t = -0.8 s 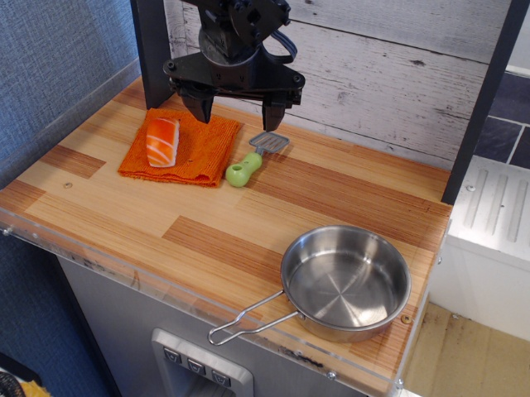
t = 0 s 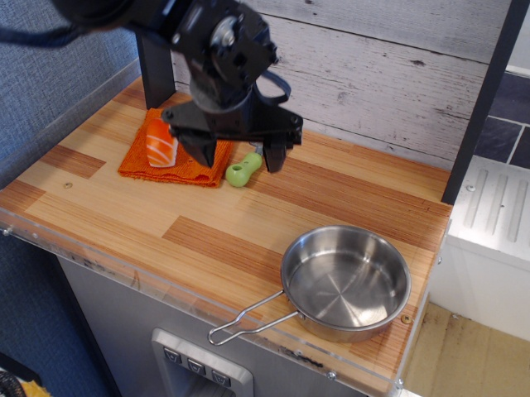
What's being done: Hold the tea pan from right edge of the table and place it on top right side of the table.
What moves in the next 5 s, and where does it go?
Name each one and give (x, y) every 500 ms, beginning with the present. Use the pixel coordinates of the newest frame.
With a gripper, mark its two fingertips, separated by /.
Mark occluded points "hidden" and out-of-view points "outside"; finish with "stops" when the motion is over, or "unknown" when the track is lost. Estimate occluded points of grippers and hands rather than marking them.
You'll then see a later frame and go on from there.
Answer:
steel pan with wire handle: (341, 285) (341, 285) (341, 285) (339, 283) (336, 281) (332, 278) (320, 205) (316, 157) (341, 168) (365, 178) (377, 179)
black robot gripper: (208, 167)/(273, 172) (232, 214)/(296, 223) (255, 261)/(318, 275) (266, 279)/(317, 293) (266, 277)/(301, 288) (267, 276)/(284, 284) (255, 212)/(271, 214) (259, 180)/(273, 174) (289, 194)/(303, 186) (316, 200)/(331, 192) (321, 191)/(346, 182)

